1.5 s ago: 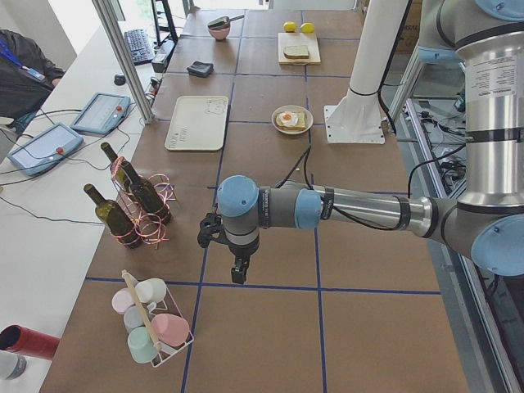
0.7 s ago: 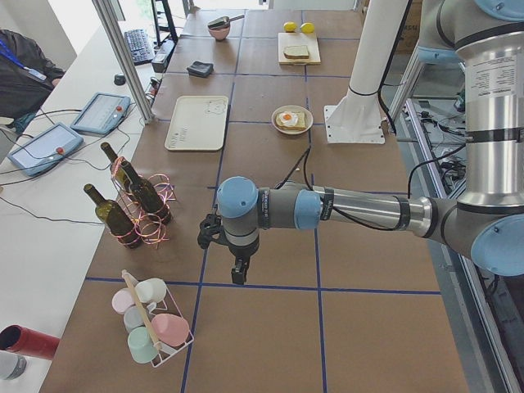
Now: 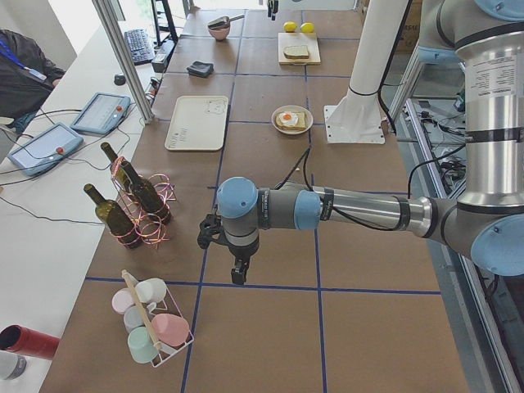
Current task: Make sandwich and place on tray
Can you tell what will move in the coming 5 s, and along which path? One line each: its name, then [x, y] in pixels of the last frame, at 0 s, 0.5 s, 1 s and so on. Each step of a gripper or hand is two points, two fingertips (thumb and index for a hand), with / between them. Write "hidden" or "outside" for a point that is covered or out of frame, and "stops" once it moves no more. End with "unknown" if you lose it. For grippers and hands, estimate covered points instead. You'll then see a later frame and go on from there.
plain bread slice: [296, 52] [296, 52] [296, 52] [296, 52] [296, 52] [297, 52] [297, 52] [296, 52] [294, 52] [286, 59] [278, 80]
robot's right gripper: [273, 25]/[270, 22] [283, 38]/[280, 35] [288, 46]/[286, 43] [291, 50]/[288, 48] [291, 53]/[289, 51] [291, 53]/[290, 52] [292, 53]/[291, 52] [292, 53]/[291, 53] [291, 52]/[291, 52] [278, 55]/[278, 55] [263, 73]/[263, 73]

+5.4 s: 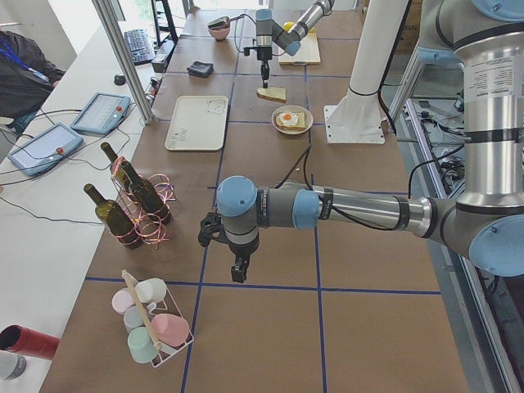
plain bread slice: [272, 94] [279, 102] [286, 109] [290, 113] [290, 113] [290, 112] [290, 112] [290, 112] hidden hidden hidden
green plastic tool: hidden hidden hidden hidden hidden hidden hidden [52, 57] [63, 61] [74, 65] [83, 69]
hand on the left: outside outside outside outside outside outside outside [52, 49]/[60, 55] [63, 54]/[70, 59] [74, 58]/[80, 62] [83, 61]/[90, 66]
robot's left gripper: [243, 278]/[251, 249] [243, 277]/[252, 249] [244, 276]/[252, 248] [244, 276]/[252, 248] [243, 275]/[252, 247] [239, 268]/[249, 240] [201, 229]/[217, 205] [206, 184]/[224, 165] [237, 141]/[248, 123] [271, 128]/[274, 111] [283, 136]/[283, 122]
robot's right gripper: [266, 91]/[266, 91] [277, 103]/[277, 103] [283, 108]/[283, 108] [283, 110]/[283, 109] [280, 109]/[280, 107] [265, 91]/[265, 85] [250, 67]/[247, 59] [246, 38]/[242, 31] [263, 15]/[259, 8] [273, 11]/[270, 4] [273, 10]/[269, 3]

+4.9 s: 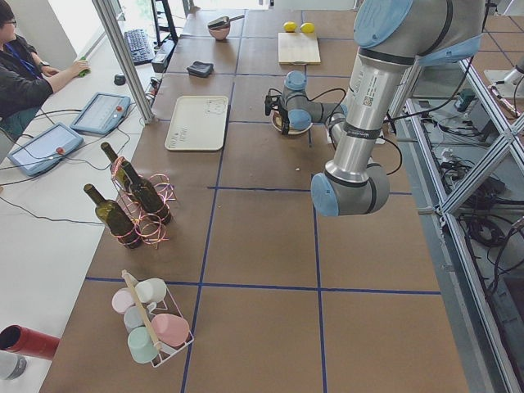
plain bread slice: hidden hidden [290, 112] [288, 109] [281, 105] [261, 100] hidden hidden hidden [196, 111] [196, 111]
round white plate: [292, 120] [291, 120] [291, 119] [289, 116] [282, 112] [262, 106] [232, 106] [196, 110] [195, 114] [197, 117] [197, 118]
bread slice with fried egg: hidden hidden [290, 120] [288, 117] [281, 113] [261, 107] hidden hidden hidden [197, 119] [197, 119]
hand on the left: [83, 61]/[89, 66] [84, 61]/[92, 66] [85, 62]/[93, 68] [57, 89]/[62, 95] [38, 107]/[41, 113] outside outside outside outside outside outside
hand on the right: [51, 74]/[60, 75] [52, 73]/[58, 76] [52, 73]/[56, 77] [51, 74]/[54, 80] [53, 71]/[56, 78] [60, 59]/[62, 66] [65, 55]/[67, 61] [67, 55]/[69, 61] stops
robot's left gripper: [283, 135]/[283, 120] [286, 138]/[286, 129] [289, 136]/[289, 134] [290, 133]/[290, 132] [283, 126]/[283, 125] [253, 119]/[253, 118] [212, 119]/[212, 118] [192, 123]/[192, 122] [190, 127]/[190, 127] [194, 129]/[194, 127] [189, 127]/[194, 112]

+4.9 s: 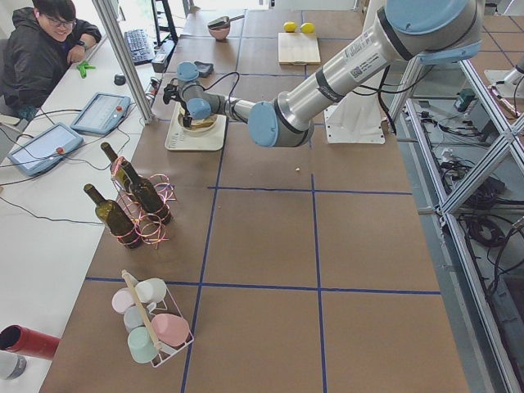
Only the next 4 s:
hand on the left: outside outside outside [37, 107]/[34, 117] [38, 105]/[32, 116] [36, 107]/[35, 116] [37, 107]/[39, 113] [56, 87]/[61, 93] [80, 64]/[87, 69]
hand on the right: [69, 56]/[71, 63] [69, 56]/[71, 63] [69, 56]/[71, 63] [69, 56]/[71, 63] [68, 57]/[70, 63] [64, 60]/[67, 66] [52, 69]/[56, 75] stops
robot's left gripper: [190, 128]/[194, 114] [194, 129]/[201, 113] [192, 141]/[205, 125] [189, 190]/[206, 173] [207, 253]/[221, 228] [231, 280]/[241, 251] [242, 284]/[250, 256] stops

